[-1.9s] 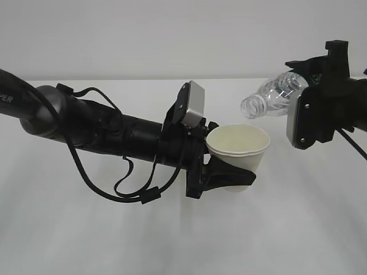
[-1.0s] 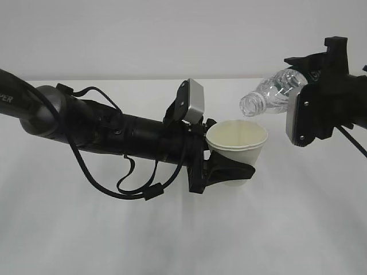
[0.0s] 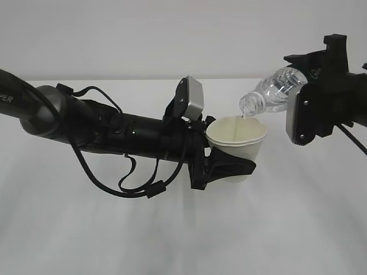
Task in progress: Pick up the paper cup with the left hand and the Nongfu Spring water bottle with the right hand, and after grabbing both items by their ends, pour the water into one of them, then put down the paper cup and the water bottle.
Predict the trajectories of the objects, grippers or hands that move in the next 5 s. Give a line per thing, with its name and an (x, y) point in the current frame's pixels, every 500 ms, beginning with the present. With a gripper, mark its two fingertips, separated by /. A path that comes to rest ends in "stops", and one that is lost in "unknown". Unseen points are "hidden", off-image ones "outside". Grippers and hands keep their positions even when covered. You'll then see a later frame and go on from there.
white paper cup: (236, 148) (236, 148) (236, 148) (236, 148) (236, 148) (238, 150) (241, 153) stops
robot's left gripper: (246, 144)/(252, 164) (246, 144)/(252, 164) (246, 144)/(252, 164) (246, 144)/(252, 164) (246, 144)/(252, 164) (249, 147)/(255, 168) (252, 149)/(258, 170) stops

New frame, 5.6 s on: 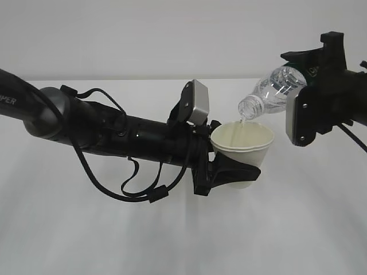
robot's left gripper: (251, 149)/(257, 170) (251, 149)/(257, 170) (251, 149)/(257, 170) (250, 152)/(255, 173) stops

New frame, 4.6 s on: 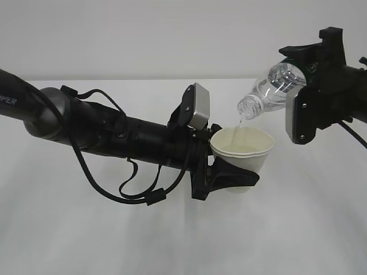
robot's left gripper: (251, 154)/(256, 176) (251, 154)/(256, 175) (251, 153)/(256, 174) (251, 152)/(256, 173) (250, 152)/(255, 173) (250, 152)/(255, 173) (250, 152)/(255, 173) (249, 152)/(255, 173) (249, 152)/(255, 173) (249, 152)/(255, 173) (249, 149)/(256, 168)

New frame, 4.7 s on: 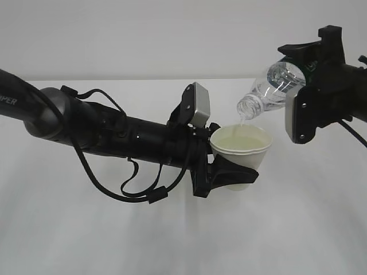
clear plastic water bottle: (286, 81) (282, 78) (288, 70) (294, 61) (300, 53) (312, 42) (324, 47) (333, 51) (339, 56) (329, 72) (323, 89)
robot's left gripper: (249, 152)/(255, 173) (249, 147)/(256, 166) stops
robot's right gripper: (283, 80)/(283, 52) (275, 81)/(277, 52) (279, 73)/(286, 43) (284, 67)/(298, 37) (285, 65)/(305, 36) (290, 60)/(316, 37) (298, 64)/(327, 48) (308, 66)/(338, 57) (306, 73)/(336, 66) (297, 92)/(325, 87) (294, 107)/(320, 104)

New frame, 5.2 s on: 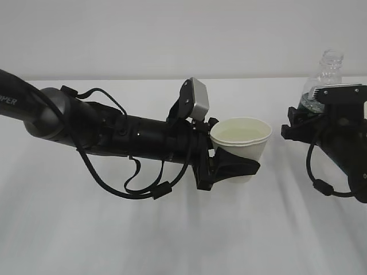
white paper cup: (240, 149) (238, 147) (218, 130) (197, 114) (173, 103) (147, 92) (122, 85) (100, 82) (76, 82) (66, 89) (56, 97)
robot's left gripper: (249, 145)/(256, 164) (247, 144)/(255, 162) (230, 128)/(239, 143) (204, 112)/(214, 124) (183, 101)/(193, 112) (154, 90)/(165, 98) (131, 83)/(142, 90) (104, 77)/(116, 83) (79, 78)/(91, 83) (57, 92)/(70, 96) (55, 97)/(68, 101)

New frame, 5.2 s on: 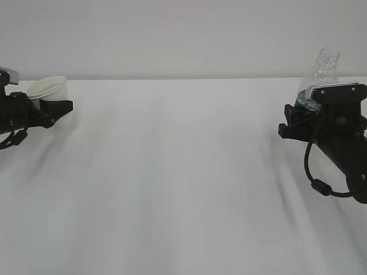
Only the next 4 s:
white paper cup: (52, 100) (53, 107) (57, 107) (55, 108) (52, 108) stops
robot's left gripper: (54, 99)/(67, 103) (53, 101)/(67, 105) (58, 105)/(73, 108) (49, 106)/(66, 107) (43, 106)/(61, 106) (44, 106)/(66, 106) (43, 108)/(67, 108) (36, 116)/(62, 116) (27, 135)/(53, 134)

